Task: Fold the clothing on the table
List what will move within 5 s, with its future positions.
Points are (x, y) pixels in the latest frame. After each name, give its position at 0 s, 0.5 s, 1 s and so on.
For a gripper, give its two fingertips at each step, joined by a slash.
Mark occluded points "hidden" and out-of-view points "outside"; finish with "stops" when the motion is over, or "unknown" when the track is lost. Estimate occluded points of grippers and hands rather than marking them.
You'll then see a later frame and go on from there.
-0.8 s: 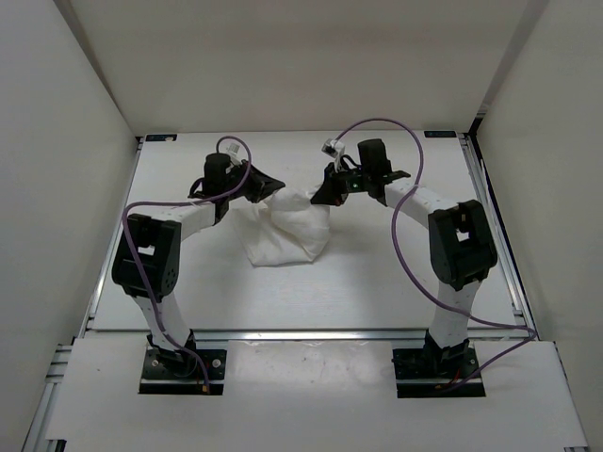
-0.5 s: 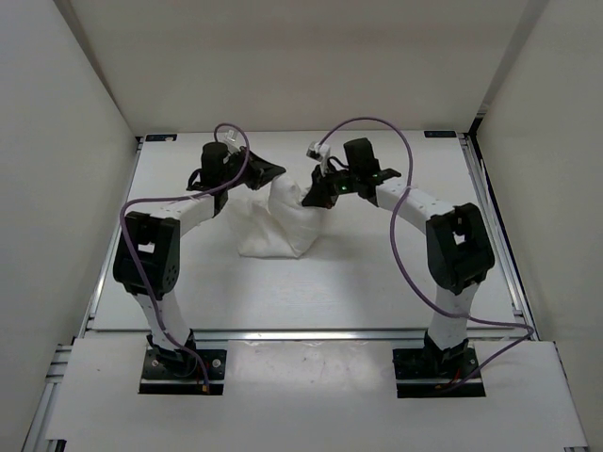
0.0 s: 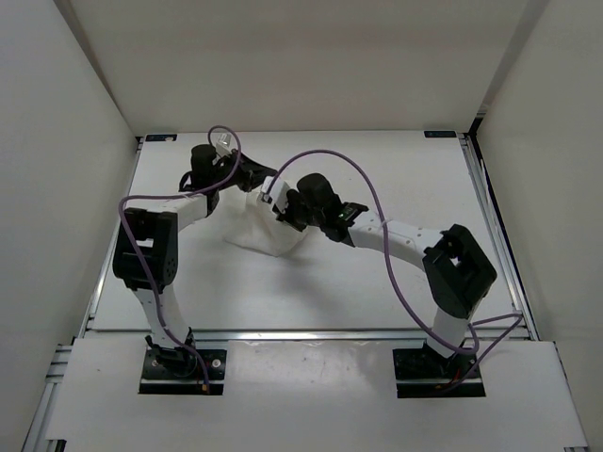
white pleated skirt: (267, 223) (287, 221) (302, 219) (304, 219) (294, 219) (293, 219) (293, 219) (291, 219) stops
robot's left gripper: (277, 172)/(277, 172) (327, 175)/(327, 175) (350, 174)/(350, 174) (252, 179)/(254, 157) (245, 188)/(248, 168) (283, 171)/(290, 161) (279, 206)/(281, 203) (278, 217)/(278, 217) (285, 184)/(285, 184) (277, 229)/(277, 229) (279, 249)/(279, 249)
robot's right gripper: (281, 214)/(281, 214) (321, 215)/(321, 215) (343, 212)/(343, 212) (280, 217)/(280, 217) (271, 222)/(281, 196) (330, 174)/(330, 174) (327, 205)/(327, 205) (307, 215)/(307, 215) (301, 219)/(301, 219) (314, 205)/(314, 205) (318, 200)/(318, 200)

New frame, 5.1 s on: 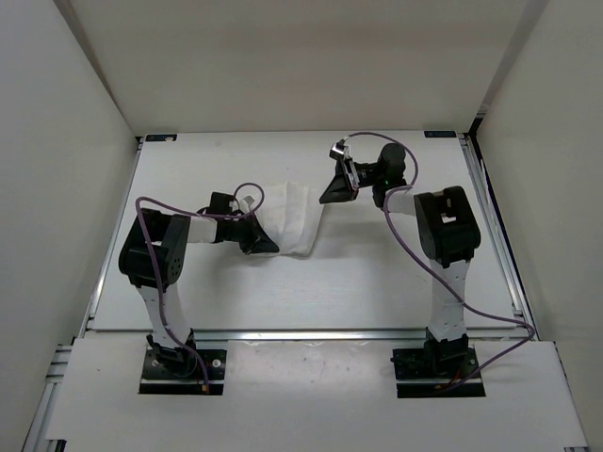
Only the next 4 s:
robot's left gripper: (277, 249)/(277, 249) (264, 210)/(264, 210) (249, 209)/(249, 209) (273, 204)/(273, 204) (278, 220)/(278, 220) (267, 234)/(267, 234) (242, 180)/(250, 164) (212, 212)/(237, 200) (198, 282)/(224, 266)
robot's right gripper: (318, 200)/(318, 200) (308, 199)/(308, 199) (282, 225)/(282, 225) (288, 212)/(288, 212) (349, 168)/(349, 168) (364, 170)/(364, 170) (366, 164)/(366, 164) (370, 179)/(368, 185) (384, 189)/(380, 198)

